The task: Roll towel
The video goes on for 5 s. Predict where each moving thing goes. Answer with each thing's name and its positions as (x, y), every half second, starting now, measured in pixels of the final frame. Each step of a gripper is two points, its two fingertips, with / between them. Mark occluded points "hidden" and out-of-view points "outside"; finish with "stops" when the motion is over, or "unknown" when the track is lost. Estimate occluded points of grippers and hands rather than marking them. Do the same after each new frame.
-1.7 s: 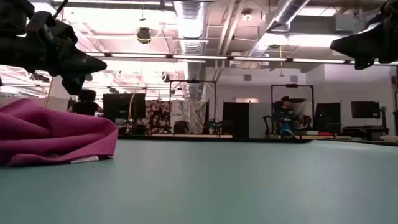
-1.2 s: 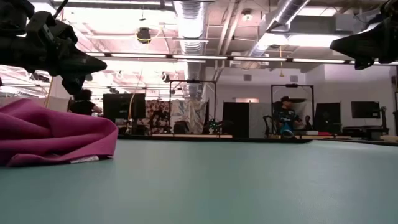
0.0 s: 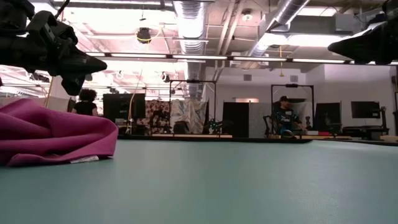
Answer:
pink towel: (44, 136) (44, 136) (44, 136) (44, 136) (44, 136) (44, 136) (44, 136) (44, 136) (44, 136) (44, 136) (58, 112)
left gripper: (106, 66)/(104, 63) (107, 55)/(105, 53) (108, 44)/(106, 42) outside outside outside outside outside outside outside outside
right gripper: (327, 49)/(330, 46) (303, 30)/(305, 28) (278, 12)/(281, 9) (257, 10)/(259, 7) (237, 20)/(239, 16) (232, 23)/(235, 20) (232, 29)/(234, 29) (231, 35)/(234, 39) (231, 34)/(234, 38) (231, 34)/(234, 38) (234, 36)/(233, 43)

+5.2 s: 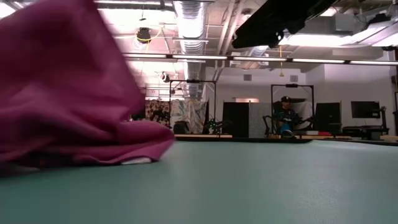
pink towel: (67, 96) (103, 96) (93, 95) (84, 93) (82, 93) (83, 93) (84, 93) (86, 91) (98, 87) (123, 87) (156, 95)
right gripper: (235, 36)/(233, 47) (216, 9)/(220, 12) (178, 9)/(184, 16) (140, 9)/(148, 19) (129, 0)/(143, 0) (121, 0)/(134, 0) (120, 1)/(129, 4) (126, 2)/(132, 7) (167, 0)/(171, 2) outside outside

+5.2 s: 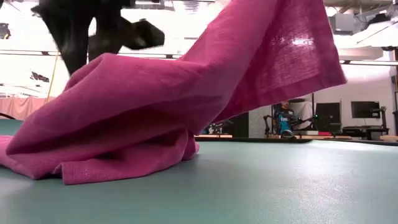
pink towel: (169, 100) (193, 100) (221, 116) (233, 128) (233, 128) (233, 129) (233, 129) (199, 132) (161, 104) (184, 89) (202, 75)
left gripper: (77, 81)/(96, 77) (146, 63)/(153, 64) (185, 91)/(188, 93) (184, 122)/(195, 121) (180, 130)/(192, 128) (182, 136)/(188, 133) (188, 128)/(192, 126) (172, 78)/(176, 77) (156, 10)/(159, 10) (155, 6)/(158, 6) (145, 3)/(148, 3)
right gripper: outside outside outside outside outside (386, 5)/(391, 7) (381, 9)/(386, 11) (316, 67)/(321, 70) (242, 25)/(247, 27) (234, 9)/(238, 11) (246, 6)/(250, 7)

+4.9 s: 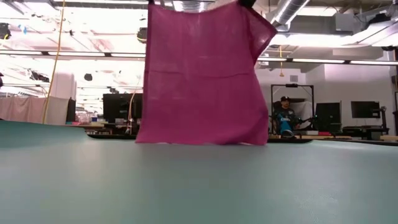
pink towel: (201, 77) (235, 81) (282, 99) (281, 113) (284, 112) (284, 112) (284, 112) (277, 105) (268, 97) (260, 89) (254, 136)
left gripper: (150, 3)/(153, 3) (132, 11)/(135, 9) (155, 48)/(158, 45) (224, 115)/(229, 108) (262, 152)/(267, 141) (266, 152)/(269, 143) (264, 159)/(267, 154) (221, 128)/(225, 124) (168, 88)/(172, 84) (115, 47)/(119, 45) (90, 36)/(95, 33)
right gripper: (241, 4)/(246, 6) (268, 9)/(272, 10) (283, 18)/(287, 19) (276, 39)/(280, 42) (283, 37)/(287, 40) (282, 37)/(286, 40) (282, 37)/(286, 39) (298, 28)/(303, 30) (318, 18)/(324, 19) (339, 8)/(345, 8) (358, 21)/(373, 34)

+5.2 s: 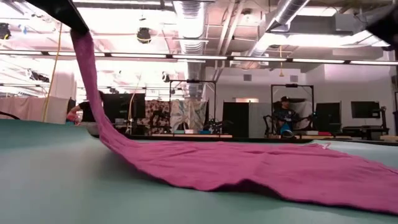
pink towel: (252, 161) (252, 161) (252, 161) (252, 161) (251, 145) (250, 129) (249, 113) (245, 119) (242, 124) (238, 127) (234, 127)
left gripper: (83, 34)/(88, 31) (84, 34)/(89, 31) (84, 34)/(89, 31) (85, 34)/(90, 31) (90, 38)/(95, 35) (96, 42)/(101, 39) (102, 45)/(107, 43) (118, 55)/(122, 53) (134, 65)/(138, 63) (142, 72)/(146, 71) (138, 77)/(142, 75)
right gripper: (366, 29)/(384, 47) (376, 74)/(389, 83) (387, 119)/(393, 119) (397, 165)/(397, 156) (386, 126)/(388, 121) (373, 87)/(378, 86) (361, 49)/(368, 52) (334, 63)/(340, 65) (307, 77)/(312, 78) (294, 89)/(298, 89) (301, 95)/(306, 95)

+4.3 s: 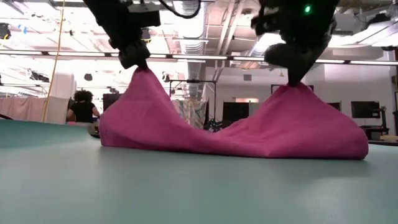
pink towel: (239, 128) (236, 127) (232, 126) (229, 126) (229, 126) (233, 131) (236, 136) (239, 141) (237, 145) stops
left gripper: (144, 70)/(147, 69) (140, 75)/(143, 74) (136, 79)/(139, 78) (132, 84)/(136, 83) (139, 77)/(142, 76) (145, 91)/(149, 90) (151, 105)/(155, 103) (156, 116)/(161, 115) (157, 119)/(165, 116) (161, 123)/(170, 121) (161, 136)/(168, 133)
right gripper: (291, 86)/(295, 86) (298, 92)/(303, 93) (306, 99)/(310, 100) (313, 106)/(317, 106) (312, 106)/(317, 107) (309, 110)/(313, 110) (306, 113)/(310, 114) (301, 116)/(308, 117) (286, 119)/(306, 121) (266, 124)/(286, 128) (221, 129)/(232, 132)

